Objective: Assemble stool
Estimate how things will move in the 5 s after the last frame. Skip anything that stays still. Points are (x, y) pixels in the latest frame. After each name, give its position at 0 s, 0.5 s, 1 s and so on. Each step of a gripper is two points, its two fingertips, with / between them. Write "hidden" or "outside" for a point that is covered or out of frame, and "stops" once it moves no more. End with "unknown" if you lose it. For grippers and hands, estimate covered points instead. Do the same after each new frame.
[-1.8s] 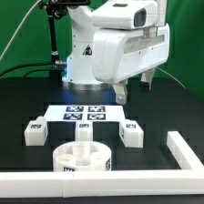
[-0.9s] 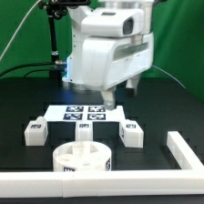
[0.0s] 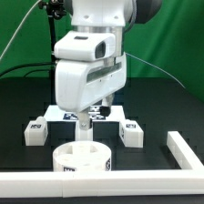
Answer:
round white stool seat: (82, 160) (82, 160) (83, 158) (82, 157) (105, 159) (128, 161) (139, 161) (144, 162) (142, 162) (138, 161) (138, 161)
gripper: (87, 128)/(103, 117) (81, 150)/(98, 138) (78, 154)/(94, 142) (82, 151)/(91, 144) (96, 152)/(104, 146) (149, 158)/(154, 151) (159, 159)/(163, 153) (167, 160)/(171, 154) (165, 160)/(169, 155) (157, 165)/(168, 151) (157, 164)/(169, 150)

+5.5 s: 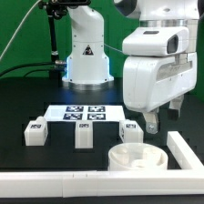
gripper: (156, 130)/(172, 120) (139, 131)/(169, 125) (138, 130)/(173, 126) (120, 127)/(154, 125) (120, 127)/(154, 125) (116, 123)/(149, 121) (117, 120)/(151, 118) (117, 123)/(150, 122) (120, 132)/(151, 131) (125, 135)/(144, 135) (127, 135)/(142, 135)

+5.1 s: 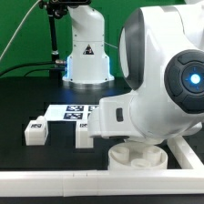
white stool leg with tags: (133, 131) (138, 106) (141, 110) (147, 109) (151, 110) (151, 117) (149, 125) (148, 132) (146, 137) (146, 140) (148, 142)
gripper: (127, 135)/(142, 135) (131, 107)/(148, 105) (133, 113)/(150, 111) (143, 98)/(162, 96) (145, 93)/(165, 93) (144, 101)/(163, 102) (141, 109)/(159, 111) (138, 120)/(155, 121) (139, 125)/(156, 125) (137, 125)/(154, 126) (140, 131)/(156, 132)

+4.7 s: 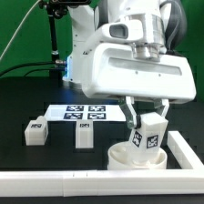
white stool leg with tags: (147, 141) (148, 144) (149, 145) stops
gripper: (139, 127)/(155, 128) (141, 131)/(157, 132) (134, 131)/(163, 132) (132, 131)/(165, 132) (128, 114)/(162, 110) (134, 113)/(167, 104) (141, 114)/(172, 104) (148, 118)/(164, 104) (147, 126)/(137, 116) (157, 138)/(129, 130) (160, 139)/(128, 133)

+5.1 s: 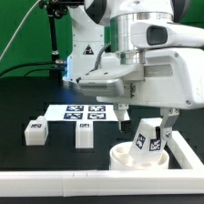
round white stool seat: (139, 160) (140, 160) (140, 160) (140, 160) (140, 160) (147, 160) (155, 160) stops
white stool leg with tags: (150, 144) (149, 147) (149, 147) (149, 147) (149, 147) (157, 147) (164, 148) stops
gripper: (160, 139)/(128, 133) (174, 138)/(149, 134) (162, 137)/(136, 135) (161, 132)/(129, 134) (158, 132)/(129, 134) (173, 128)/(159, 131) (171, 129)/(156, 132) (176, 125)/(174, 127) (177, 125)/(180, 125) (170, 126)/(179, 126) (145, 128)/(168, 122)

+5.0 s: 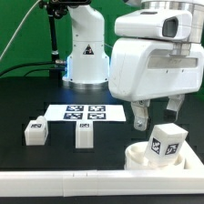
gripper: (145, 128)/(168, 122) (155, 132)/(177, 125) (147, 137)/(179, 129) (145, 140)/(177, 132) (153, 138)/(170, 134) (153, 139)/(175, 137) (154, 137)/(177, 139) (157, 134)/(173, 140) (166, 133)/(174, 141) (173, 133)/(170, 141) (178, 132)/(175, 143)

